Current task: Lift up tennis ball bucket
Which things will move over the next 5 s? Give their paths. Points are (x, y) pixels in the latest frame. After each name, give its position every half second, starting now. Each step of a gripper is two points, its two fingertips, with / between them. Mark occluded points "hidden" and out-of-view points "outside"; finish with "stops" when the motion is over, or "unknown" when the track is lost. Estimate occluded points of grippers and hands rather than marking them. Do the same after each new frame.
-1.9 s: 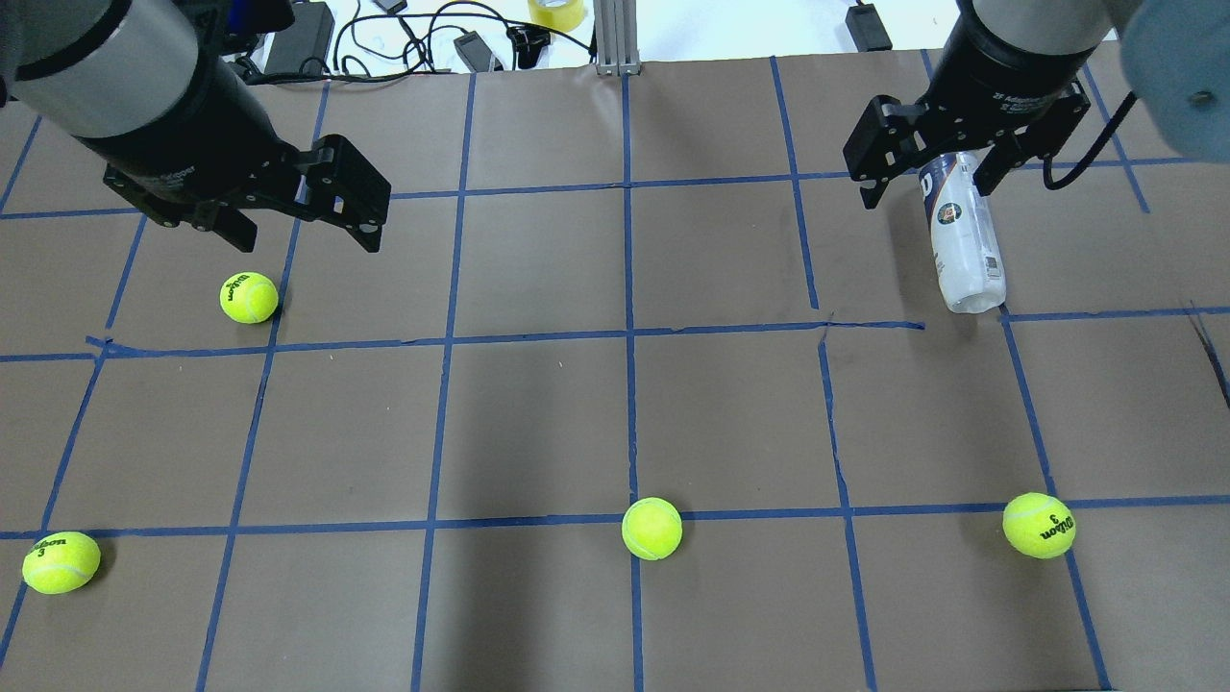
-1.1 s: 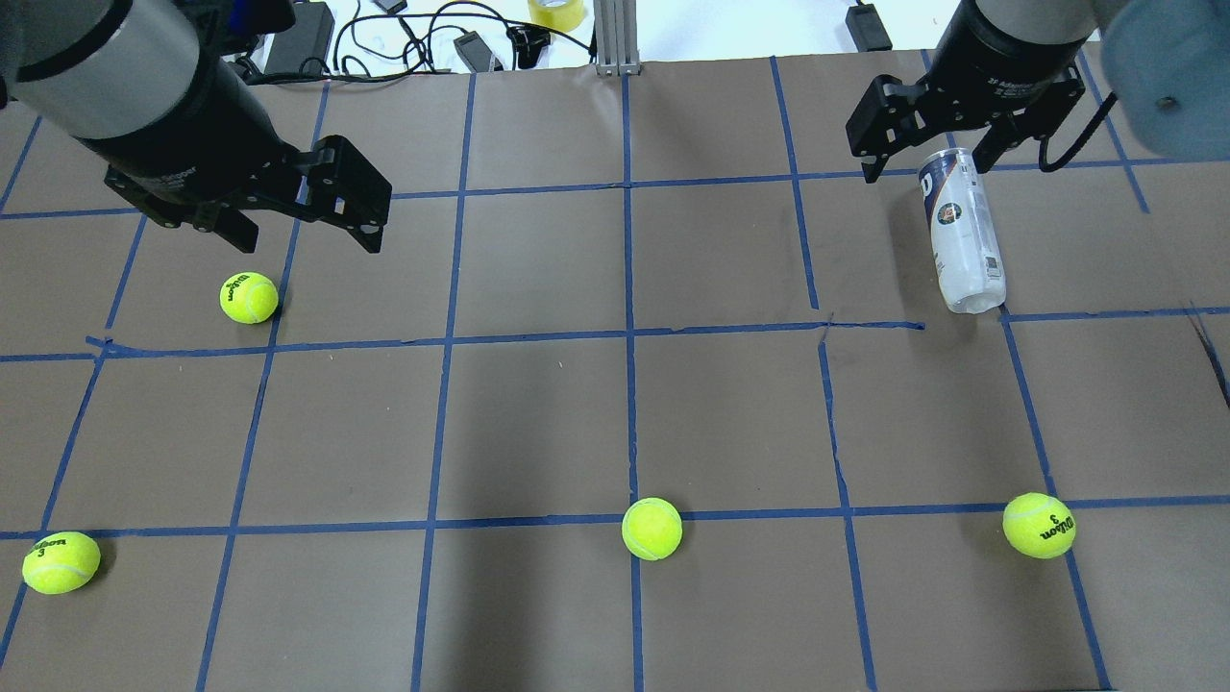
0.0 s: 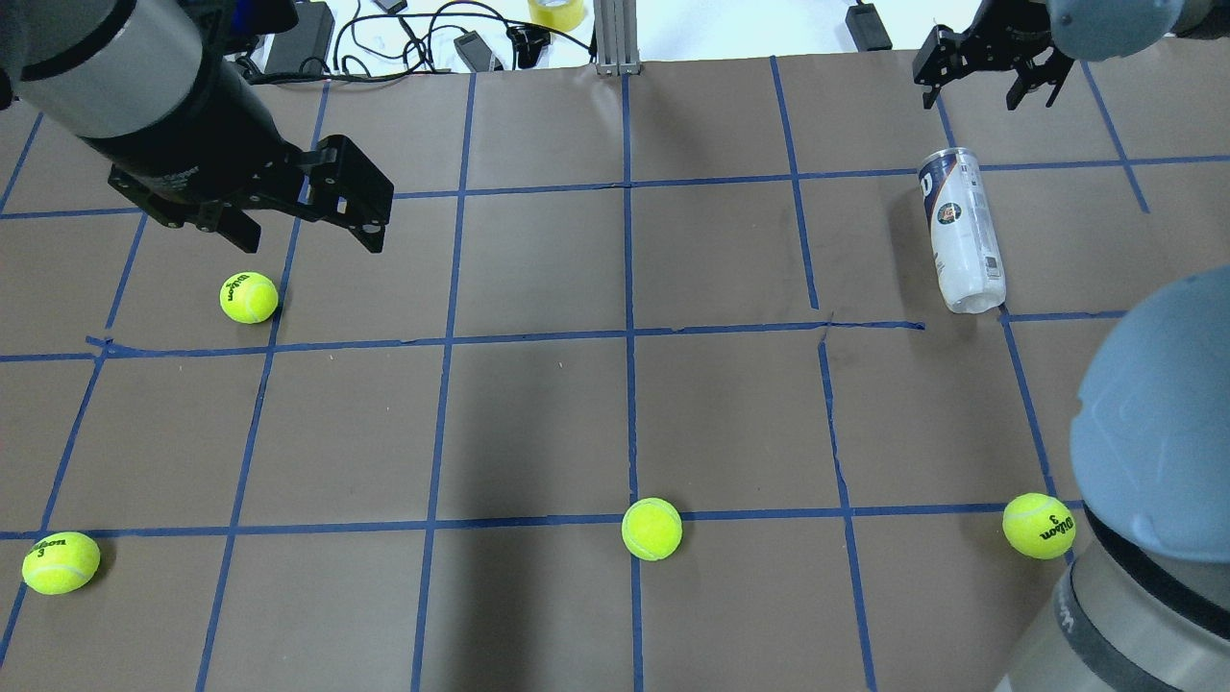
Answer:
white tennis ball can: (963, 231) (963, 231) (963, 231) (963, 231) (963, 231) (963, 231) (963, 231) (967, 232) (976, 231) (976, 215) (924, 206)
robot's right gripper: (931, 103)/(1007, 104) (934, 139)/(1003, 142) (926, 159)/(992, 162) (922, 166)/(988, 169) (922, 182)/(988, 183) (921, 189)/(986, 190) (919, 193)/(984, 194) (924, 195)/(984, 196) (942, 197)/(989, 195) (946, 182)/(980, 178) (873, 163)/(904, 151)

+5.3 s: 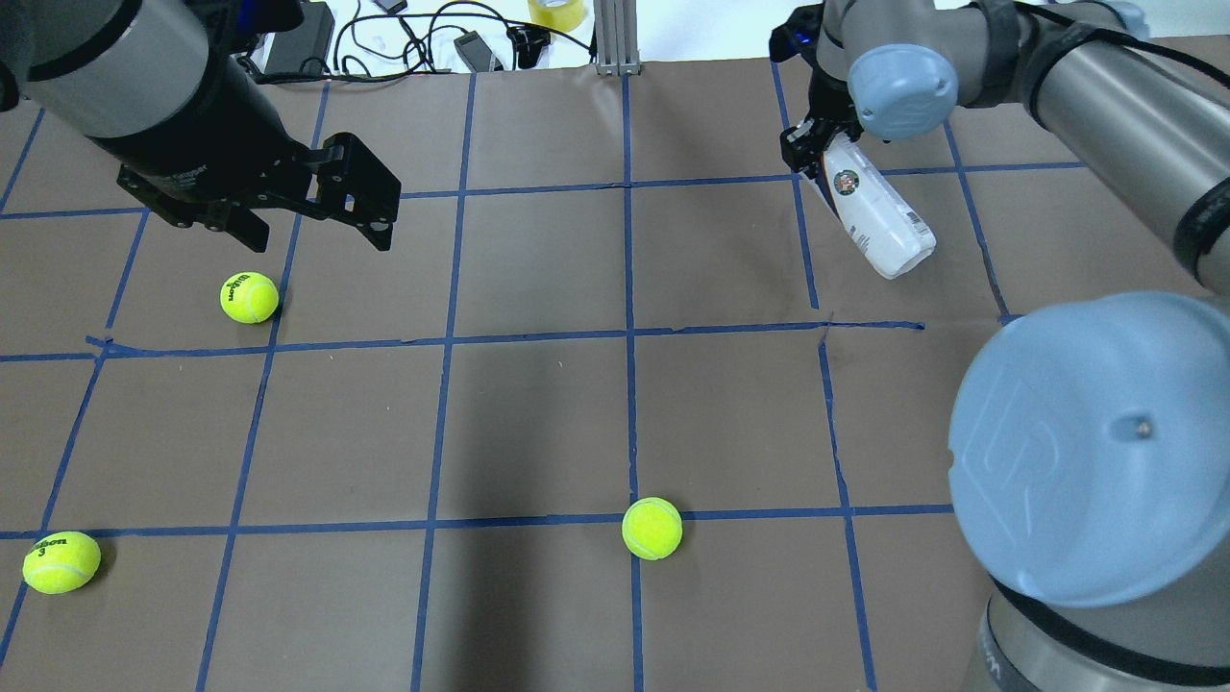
white tennis ball can: (871, 204) (791, 225) (711, 247) (646, 262) (603, 279) (572, 306) (533, 324) (511, 339) stops
robot's left gripper: (271, 242)/(383, 238) (271, 242)/(383, 238) (273, 241)/(385, 238) (271, 242)/(383, 239) (271, 242)/(383, 238) (271, 241)/(383, 238) (271, 243)/(383, 240) (272, 243)/(384, 241) (278, 243)/(388, 241) (299, 243)/(404, 240) (344, 245)/(430, 242)
robot's right gripper: (808, 175)/(837, 158) (703, 207)/(726, 185) (642, 244)/(658, 217) (585, 279)/(593, 248) (553, 298)/(554, 267) (533, 321)/(537, 290) (469, 338)/(481, 293) (499, 318)/(515, 260) (570, 251)/(592, 196) (710, 182)/(744, 127) (757, 135)/(810, 84)

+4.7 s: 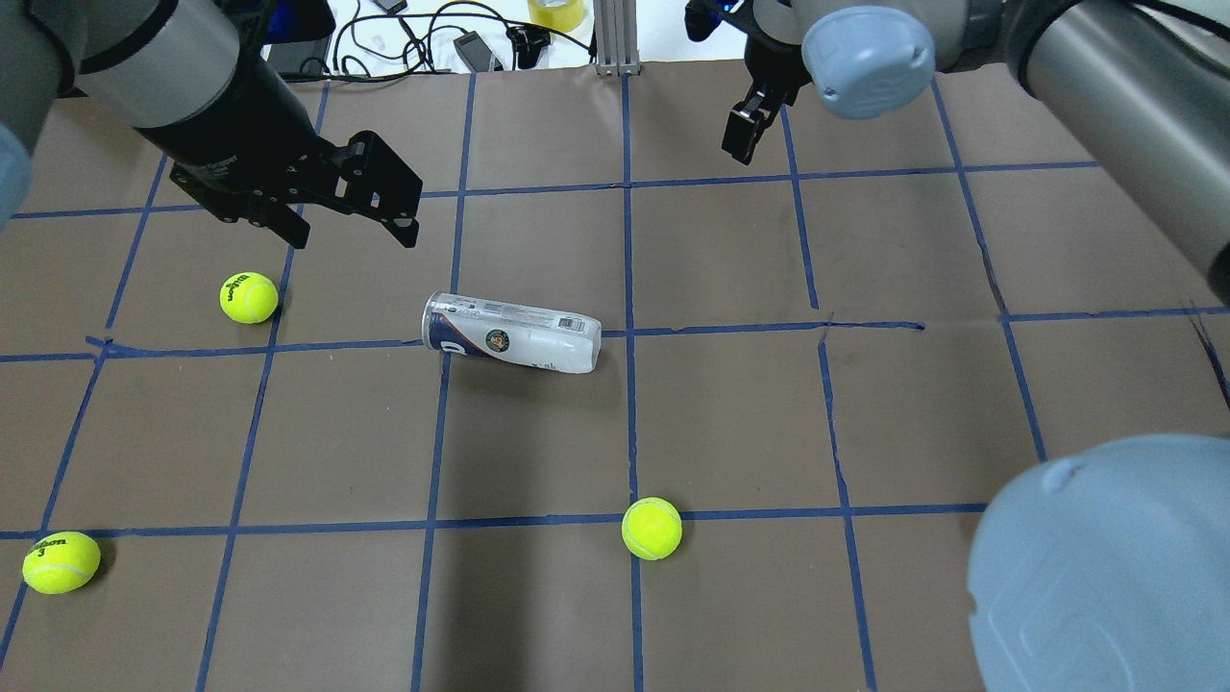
white tennis ball can: (511, 334) (509, 338) (509, 338) (509, 338) (509, 338) (523, 338) (540, 336) (525, 320) (512, 261) (523, 225) (550, 230)
robot's left gripper: (311, 240)/(410, 237) (362, 251)/(437, 247) (373, 280)/(431, 274) (386, 307)/(437, 295) (419, 316)/(463, 297) (440, 320)/(474, 300) (472, 310)/(477, 306) (469, 286)/(473, 282) (467, 212)/(470, 210) (512, 174)/(517, 173) (557, 204)/(561, 205)
robot's right gripper: (742, 157)/(784, 104) (762, 125)/(822, 79) (772, 114)/(841, 76) (775, 144)/(851, 115) (777, 170)/(861, 155) (787, 179)/(876, 168) (799, 168)/(895, 159) (807, 167)/(904, 158) (812, 182)/(909, 173) (813, 180)/(911, 171) (816, 175)/(916, 165)

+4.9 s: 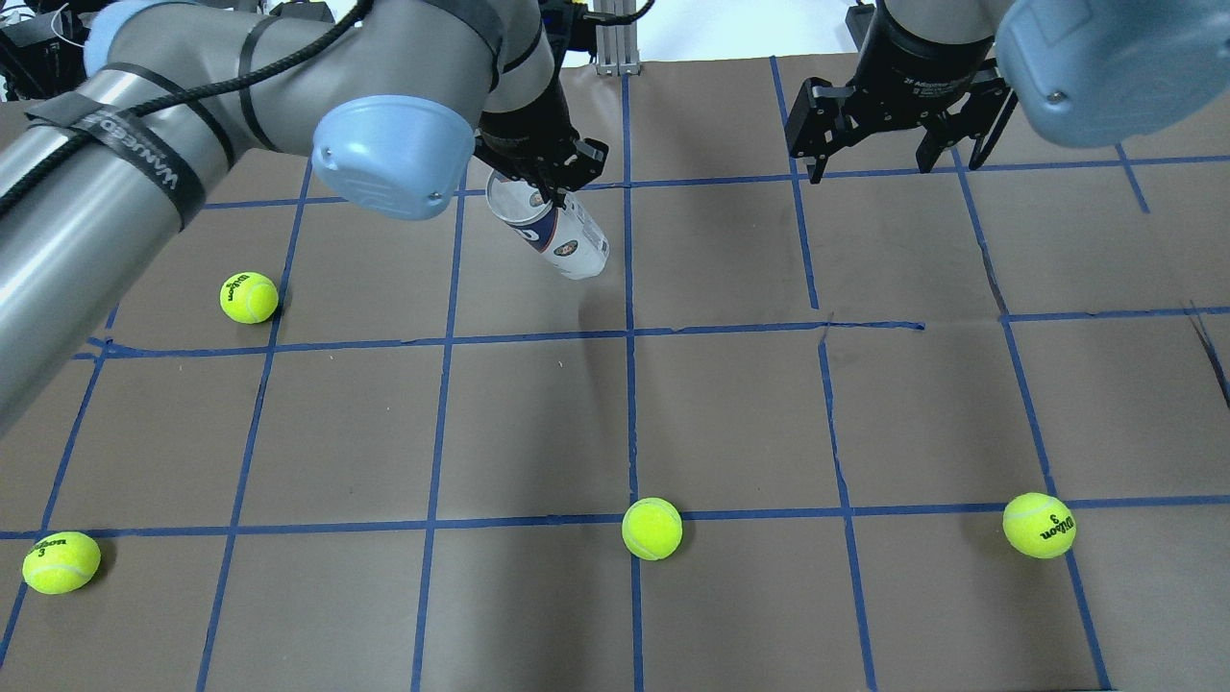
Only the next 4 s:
white tennis ball can: (548, 223) (555, 246) (561, 259) stops
robot's left gripper: (551, 194)/(555, 195) (563, 224)/(567, 225) (571, 235)/(575, 236) (572, 241)/(579, 244) (547, 200)/(614, 225) (494, 129)/(582, 153) (409, 148)/(491, 150) (308, 200)/(407, 197) (256, 207)/(366, 202)
robot's right gripper: (816, 175)/(916, 166) (816, 175)/(916, 166) (827, 169)/(929, 158) (849, 161)/(953, 154) (855, 171)/(958, 165) stops

